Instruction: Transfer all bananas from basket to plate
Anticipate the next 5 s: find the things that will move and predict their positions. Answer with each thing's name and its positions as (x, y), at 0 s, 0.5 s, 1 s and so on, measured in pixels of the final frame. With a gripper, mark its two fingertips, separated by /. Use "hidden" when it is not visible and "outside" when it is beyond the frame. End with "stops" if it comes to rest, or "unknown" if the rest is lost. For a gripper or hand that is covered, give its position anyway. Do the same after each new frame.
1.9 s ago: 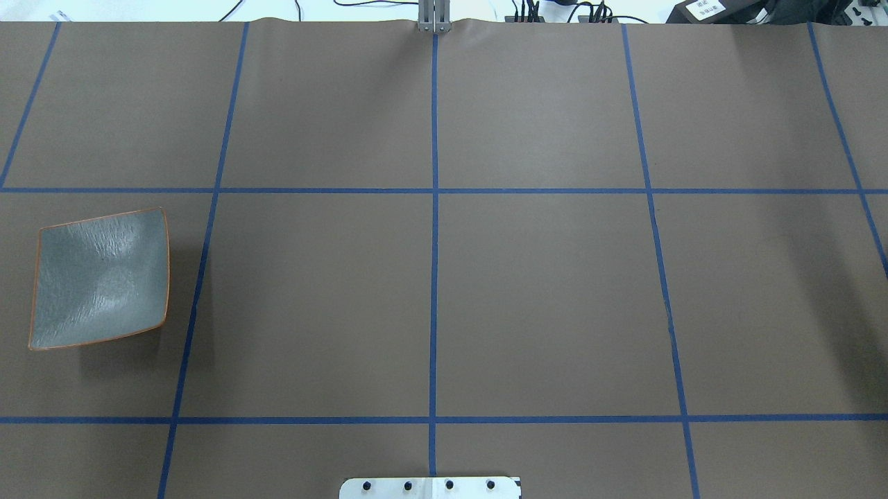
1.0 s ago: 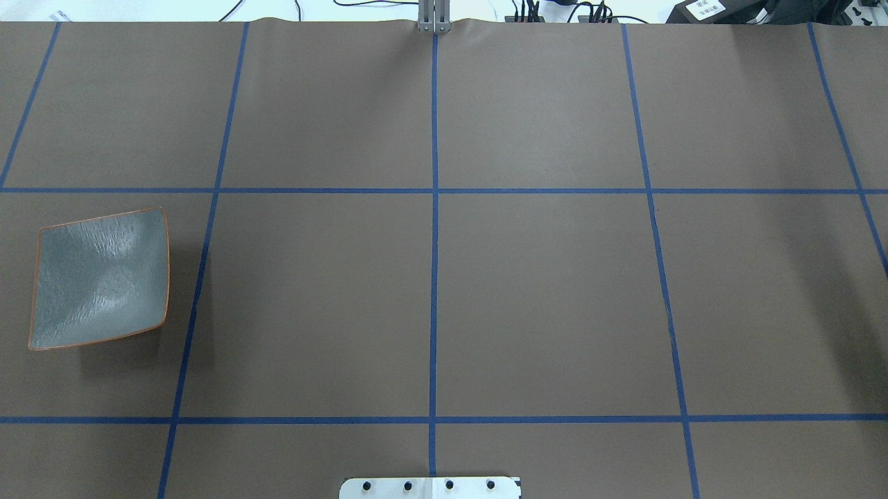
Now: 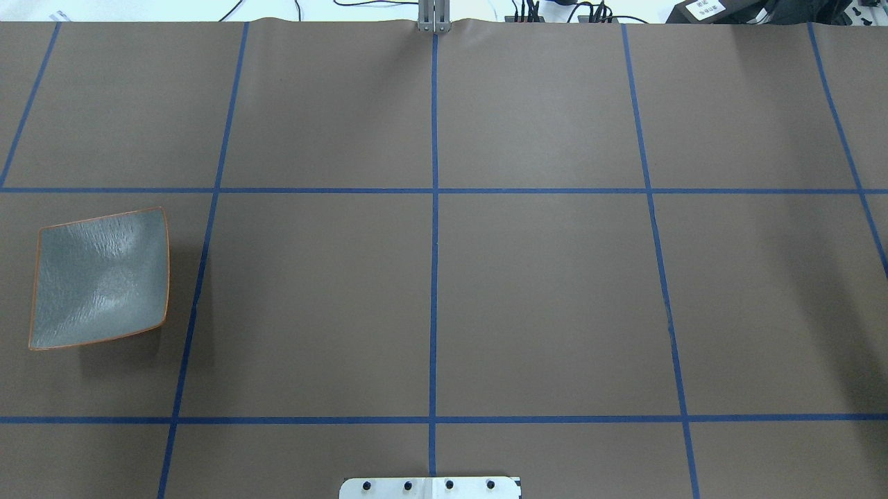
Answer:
robot's right gripper: outside outside outside outside outside outside outside outside outside outside (857, 223)/(878, 219)

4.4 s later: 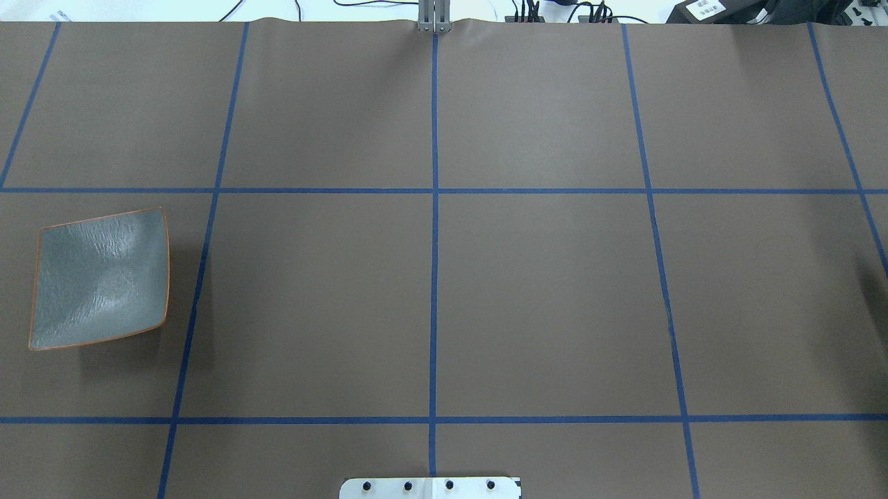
yellow banana: hidden hidden (640, 140) (573, 156) (468, 171) (411, 169) (371, 171) (353, 172) stops
robot's left gripper: outside outside outside (25, 125)/(78, 90) (146, 136)/(198, 95) (218, 130)/(263, 81) (270, 126)/(312, 75) (306, 144)/(347, 93) (326, 160)/(365, 114) (343, 151)/(367, 123) (348, 148)/(366, 127)
robot's right gripper: outside (872, 227)/outside (728, 196)/(746, 189) (581, 204)/(598, 196) (468, 225)/(488, 219) (402, 220)/(424, 220) (357, 224)/(382, 227) (338, 224)/(364, 227) (337, 221)/(362, 225) stops

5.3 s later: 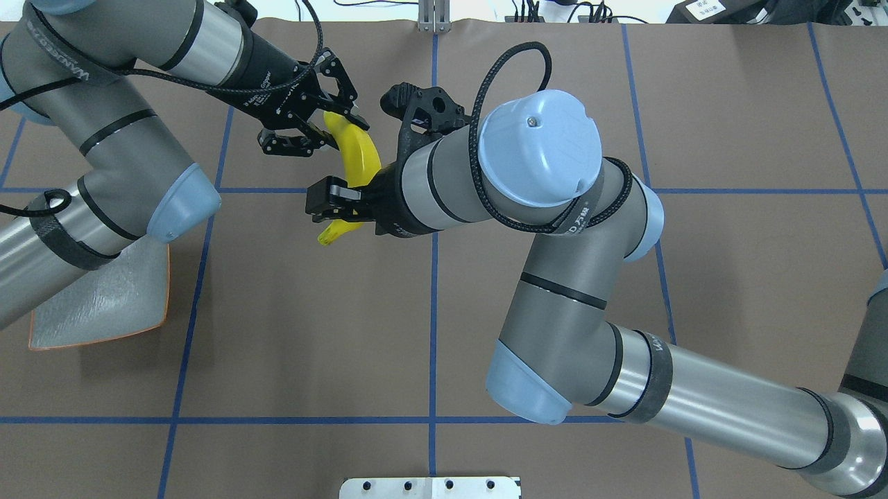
yellow banana: (355, 172) (285, 196) (213, 221) (130, 257) (76, 284) (69, 292) (64, 295) (66, 295) (79, 288) (102, 275) (104, 272)
robot's left gripper: (349, 147)/(365, 127) (325, 158)/(342, 139) (215, 180)/(231, 164) (119, 217)/(136, 204) (72, 242)/(93, 233) (76, 250)/(99, 243) (66, 254)/(90, 248) (68, 256)/(91, 251) (69, 256)/(92, 251) (55, 257)/(103, 246) (39, 240)/(100, 224)
robot's right gripper: (322, 215)/(374, 226) (393, 211)/(451, 225) (504, 181)/(554, 199) (580, 172)/(628, 190) (595, 170)/(644, 187) (597, 171)/(645, 187) (598, 171)/(646, 188) (598, 171)/(646, 188) (598, 171)/(646, 188) (599, 172)/(647, 188) (609, 168)/(657, 186)

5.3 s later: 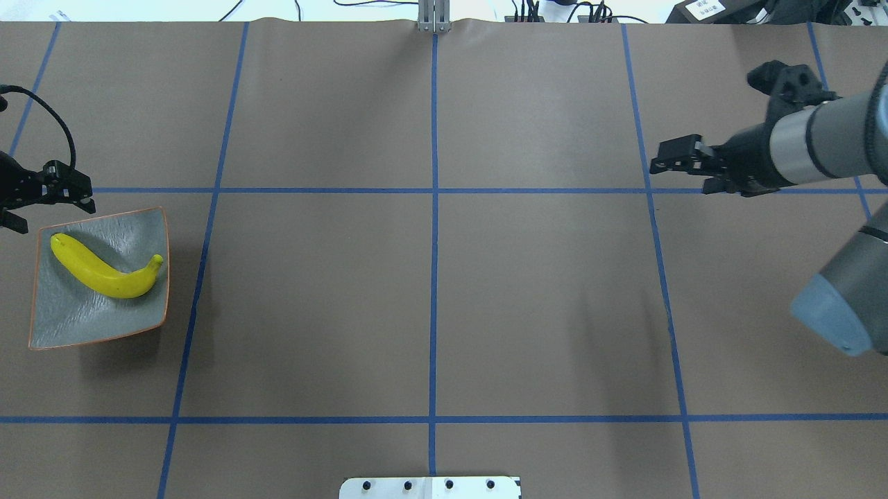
robot's left gripper: (30, 227)/(92, 210) (29, 216)/(92, 198) (34, 211)/(97, 193) (19, 199)/(81, 184) (7, 192)/(69, 177) (5, 192)/(68, 177) stops
robot's right gripper: (652, 169)/(700, 187) (815, 189)/(871, 202) outside outside outside outside outside outside outside outside outside

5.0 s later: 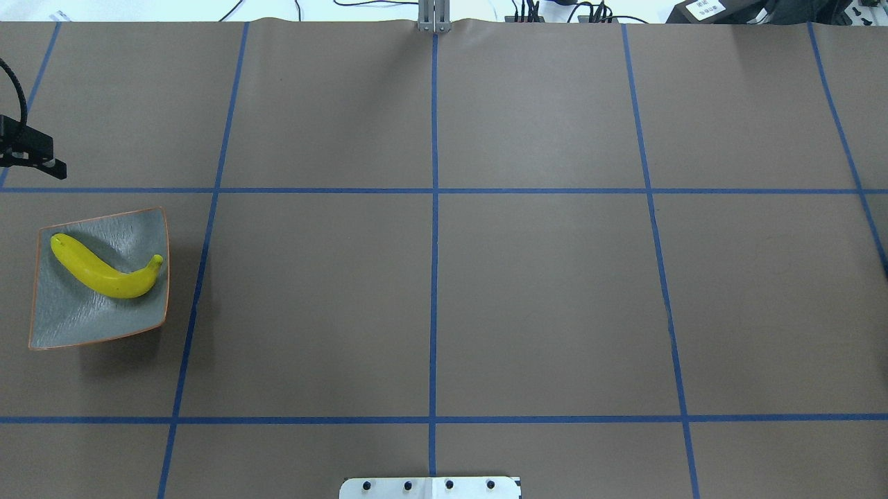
yellow banana: hidden (859, 150) (703, 134) (596, 126) (549, 129) (544, 137) (526, 147) (524, 146) (525, 144) (510, 148) (468, 157)
robot's left gripper: outside/(63, 173) (15, 182)/(77, 163) (94, 148)/(151, 117) (238, 162)/(294, 125) (366, 142)/(416, 99) (447, 126)/(497, 82) (476, 122)/(525, 78) (488, 132)/(537, 89) (500, 130)/(532, 101) (511, 125)/(532, 106) (510, 126)/(531, 106)
robot's right gripper: outside outside (696, 176)/(713, 177) (567, 161)/(587, 165) (542, 171)/(562, 177) (535, 178)/(555, 185) (516, 191)/(537, 198) (512, 188)/(533, 195) (513, 185)/(534, 192) (513, 181)/(535, 189) (513, 166)/(563, 186)

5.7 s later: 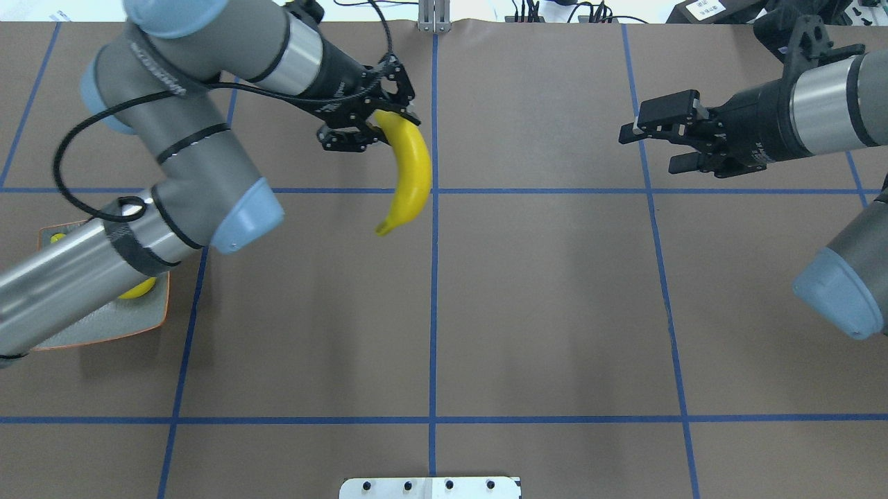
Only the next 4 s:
yellow banana: (409, 171) (233, 186) (128, 236) (83, 257) (64, 266) (61, 273) (71, 272) (73, 273) (105, 265)
robot's left gripper: (398, 140)/(417, 121) (229, 155)/(247, 138) (131, 198)/(150, 182) (84, 220)/(104, 209) (64, 228)/(86, 218) (63, 237)/(85, 227) (77, 234)/(99, 225) (75, 236)/(97, 228) (56, 238)/(108, 220)
robot's right gripper: (622, 137)/(667, 165) (665, 135)/(709, 164) (679, 138)/(723, 168) (684, 137)/(728, 167) (688, 133)/(732, 164) (691, 132)/(735, 162) stops

